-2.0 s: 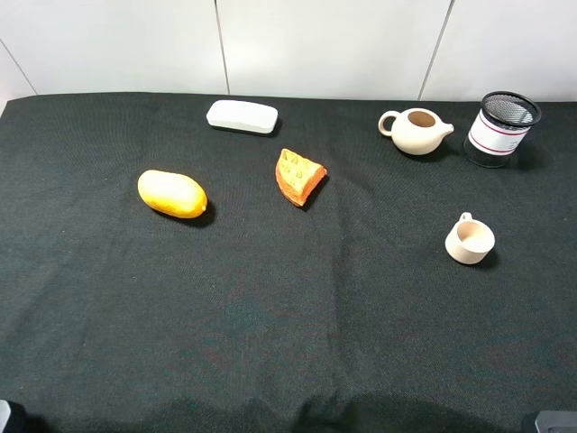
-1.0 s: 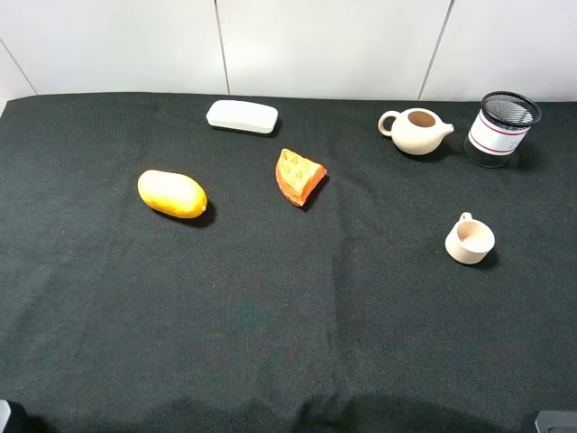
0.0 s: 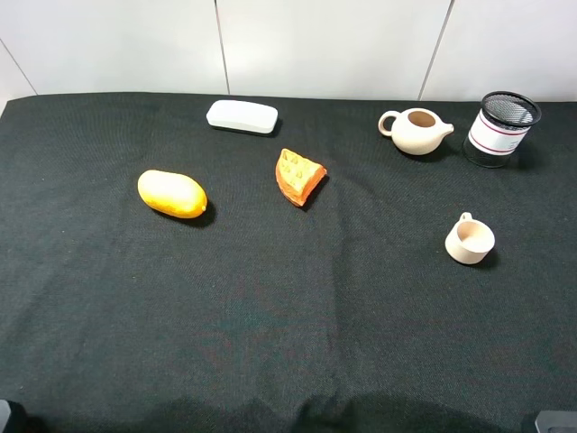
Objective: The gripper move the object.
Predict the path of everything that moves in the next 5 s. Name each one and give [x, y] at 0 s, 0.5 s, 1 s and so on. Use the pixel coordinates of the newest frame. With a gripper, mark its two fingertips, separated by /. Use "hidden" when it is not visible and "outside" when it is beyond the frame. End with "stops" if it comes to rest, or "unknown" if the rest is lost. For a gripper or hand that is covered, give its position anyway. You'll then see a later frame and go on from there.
black robot gripper: outside outside outside outside [98, 145]/[92, 86] [113, 169]/[113, 116] [126, 189]/[130, 142] [133, 202]/[142, 159] [141, 208]/[152, 166] [151, 212]/[162, 169] [159, 221]/[171, 175]

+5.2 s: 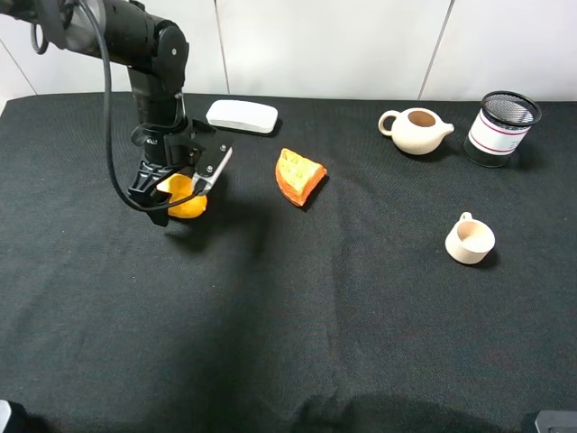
yellow mango: [172, 194] [174, 193] [178, 192] [182, 189] [182, 177] [173, 163] [195, 162] [236, 162] [280, 161] [324, 161] [338, 165]
black robot gripper: [161, 225]/[174, 178] [166, 218]/[177, 180] [170, 214]/[180, 180] [175, 211]/[184, 177] [174, 199]/[183, 165] [167, 188]/[175, 152] [193, 189]/[197, 151] [235, 189]/[238, 149] [287, 191]/[278, 151] [340, 193]/[318, 154] [359, 191]/[327, 159]

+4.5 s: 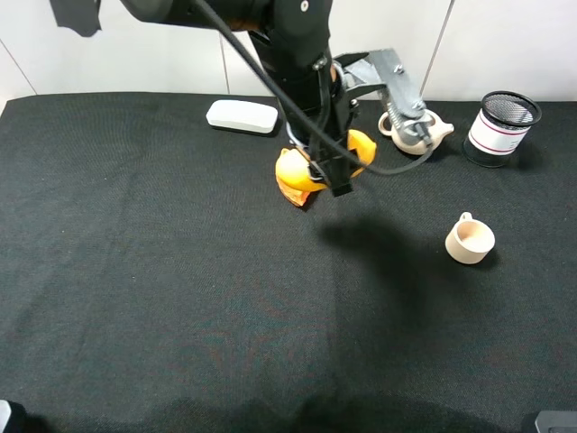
yellow mango: [325, 161] [338, 166] [351, 170] [381, 192] [402, 213] [401, 228] [403, 228] [404, 227] [407, 227] stops
black robot gripper: [342, 193]/[320, 154] [360, 191]/[327, 159] [378, 189]/[334, 164] [408, 206]/[365, 183] [428, 223]/[385, 202] [426, 235]/[383, 216] [427, 235]/[384, 216] [428, 235]/[385, 216] [436, 237]/[378, 214] [438, 238]/[372, 212] [434, 232]/[367, 203]

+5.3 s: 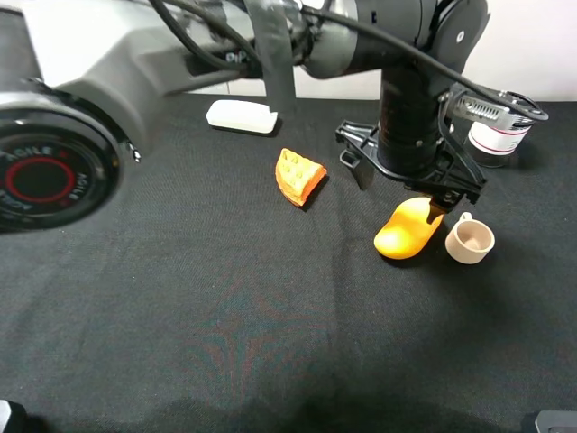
black robot gripper: [430, 223]/[362, 189] [410, 189]/[344, 148] [402, 147]/[335, 96] [392, 107]/[323, 46] [325, 95]/[261, 25] [175, 89]/[136, 27] outside outside outside outside outside

